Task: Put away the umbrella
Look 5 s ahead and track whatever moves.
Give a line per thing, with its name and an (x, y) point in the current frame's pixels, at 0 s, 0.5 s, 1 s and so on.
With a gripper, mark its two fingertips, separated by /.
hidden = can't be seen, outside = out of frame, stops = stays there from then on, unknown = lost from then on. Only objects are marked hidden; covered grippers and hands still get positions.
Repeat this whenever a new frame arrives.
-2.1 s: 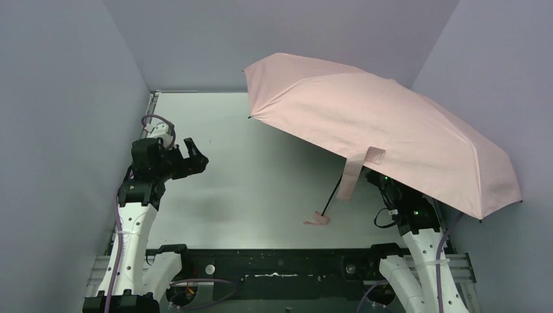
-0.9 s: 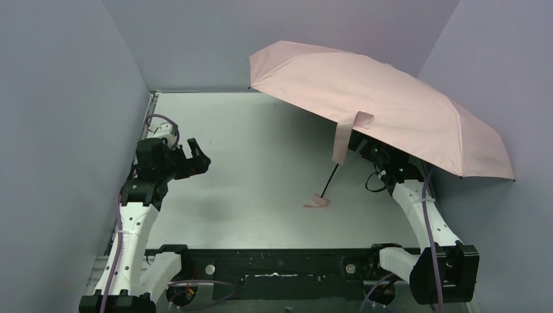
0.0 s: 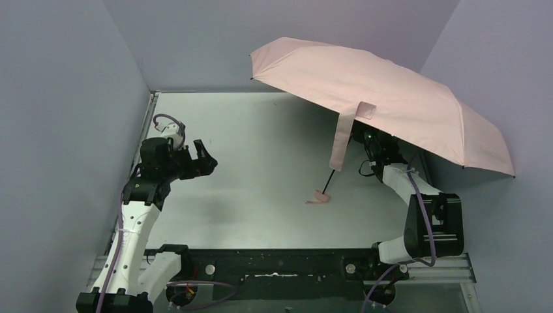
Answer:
pink umbrella with black lining: (381, 111) (386, 102) (378, 77) (352, 66) (337, 62) (330, 62) (324, 63) (311, 65) (297, 68) (286, 77) (282, 83)
robot's left gripper: (193, 165)/(216, 161) (206, 154)/(227, 151) (208, 137)/(225, 134) (254, 145)/(270, 152) (268, 145)/(282, 151) (279, 133)/(288, 139) (281, 125)/(286, 128) (284, 124)/(285, 125) (268, 128)/(270, 129) (268, 144)/(270, 144) (274, 151)/(276, 152)
robot's right gripper: (343, 119)/(352, 124) (345, 113)/(347, 114) (325, 92)/(327, 93) (289, 95)/(290, 96) (276, 95)/(276, 96) (269, 86)/(267, 86) (266, 90)/(265, 90) (267, 92)/(265, 92) (273, 112)/(276, 115) (283, 121)/(295, 124) (287, 122)/(303, 125)

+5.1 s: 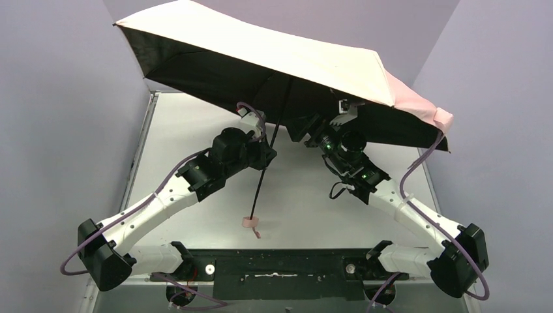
pink umbrella with black lining: (282, 84) (282, 81) (281, 76) (282, 75) (282, 74) (287, 77) (302, 90) (308, 92) (314, 94) (319, 95) (323, 96)
robot's left gripper: (274, 151)/(276, 152) (275, 150)/(276, 151) (276, 149)/(278, 150) (277, 150)/(279, 150) (277, 150)/(279, 150) (276, 147)/(278, 147) (266, 147)/(268, 148) (264, 148)/(266, 149) (263, 134)/(270, 136) (256, 168)/(272, 175) (251, 181)/(266, 189)
robot's right gripper: (285, 118)/(303, 120) (285, 90)/(302, 96) (284, 79)/(299, 88) (284, 71)/(296, 79) (284, 67)/(293, 74) (283, 70)/(286, 72) (283, 94)/(287, 96) (272, 108)/(276, 111) (268, 118)/(271, 121) (296, 102)/(298, 106) (298, 104)/(300, 108)

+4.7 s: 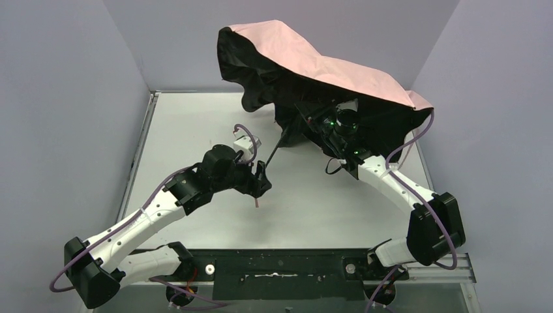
pink umbrella with black lining: (321, 95) (325, 96) (309, 107) (301, 115) (301, 118) (300, 118) (296, 118) (276, 113) (273, 135) (283, 150) (278, 149)
robot's left gripper: (255, 176)/(270, 184) (255, 183)/(261, 186) (267, 162)/(272, 165) (268, 148)/(280, 154) (265, 152)/(280, 160) (275, 159)/(280, 162) (272, 148)/(278, 150) (254, 145)/(261, 148) (243, 167)/(251, 169) (263, 172)/(270, 173) (258, 174)/(264, 176)
robot's right gripper: (297, 103)/(299, 107) (299, 104)/(301, 108) (283, 119)/(286, 122) (276, 129)/(279, 132) (277, 135)/(280, 138) (277, 135)/(281, 138) (271, 136)/(274, 139) (252, 132)/(256, 135) (243, 152)/(247, 156) (264, 161)/(268, 165) (284, 173)/(294, 181)

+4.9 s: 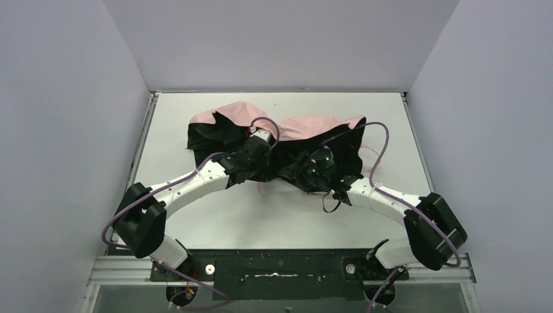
pink umbrella with black lining: (278, 148) (274, 156) (273, 161) (273, 161) (273, 161) (273, 161) (273, 161) (273, 161) (274, 162) stops
robot's left gripper: (259, 173)/(265, 174) (256, 182)/(267, 185) (246, 197)/(267, 205) (216, 123)/(235, 123) (178, 132)/(187, 130) (178, 133)/(179, 133) (184, 142)/(185, 142) (188, 144)/(188, 144) (199, 149)/(200, 149) (215, 158)/(215, 158) (246, 166)/(247, 166)
robot's right gripper: (279, 171)/(288, 179) (315, 178)/(328, 185) (340, 155)/(364, 159) (339, 130)/(358, 131) (373, 144)/(376, 145) (367, 163)/(369, 164) (360, 166)/(362, 167) (353, 170)/(355, 171) (345, 181)/(347, 181) (333, 180)/(335, 181) (310, 185)/(312, 185)

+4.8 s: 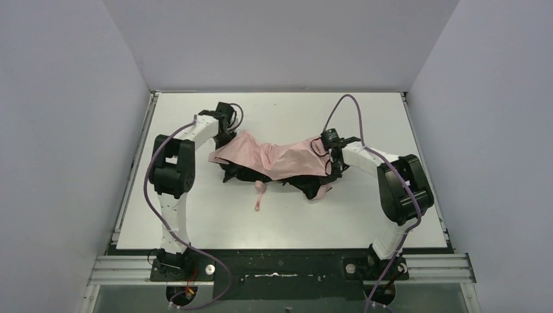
pink umbrella with black lining: (276, 163) (278, 166) (281, 169) (282, 170) (282, 170) (282, 170) (285, 173) stops
robot's left gripper: (233, 164)/(234, 164) (269, 171)/(269, 170) (263, 169)/(264, 169) (249, 165)/(252, 164) (231, 155)/(237, 155) (244, 154)/(248, 154) (258, 163)/(261, 163) (273, 169)/(275, 170) (252, 142)/(256, 142) (240, 146)/(241, 146) (249, 158)/(250, 158)
robot's right gripper: (320, 183)/(322, 183) (296, 183)/(299, 183) (303, 185)/(309, 185) (331, 179)/(346, 180) (334, 161)/(347, 162) (312, 159)/(317, 160) (302, 168)/(305, 169) (296, 175)/(299, 175) (315, 163)/(320, 163) (342, 185)/(345, 185) (332, 198)/(334, 198)

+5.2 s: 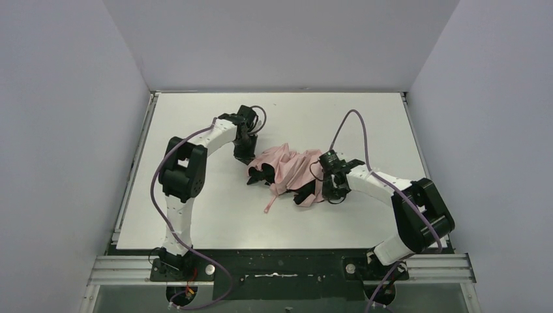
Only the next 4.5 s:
pink umbrella with black lining: (289, 174) (289, 172) (295, 176) (298, 178) stops
robot's left gripper: (251, 165)/(251, 165) (274, 176)/(274, 176) (275, 165)/(280, 168) (246, 136)/(251, 137) (246, 178)/(246, 178) (264, 181)/(265, 181) (273, 176)/(273, 176) (251, 165)/(254, 165) (268, 169)/(277, 172) (270, 171)/(279, 176)
robot's right gripper: (326, 198)/(328, 198) (301, 188)/(303, 188) (283, 194)/(285, 194) (317, 167)/(319, 167) (337, 156)/(339, 156) (324, 163)/(326, 164) (318, 178)/(319, 178) (334, 164)/(339, 164) (329, 170)/(337, 170) (325, 172)/(333, 172)

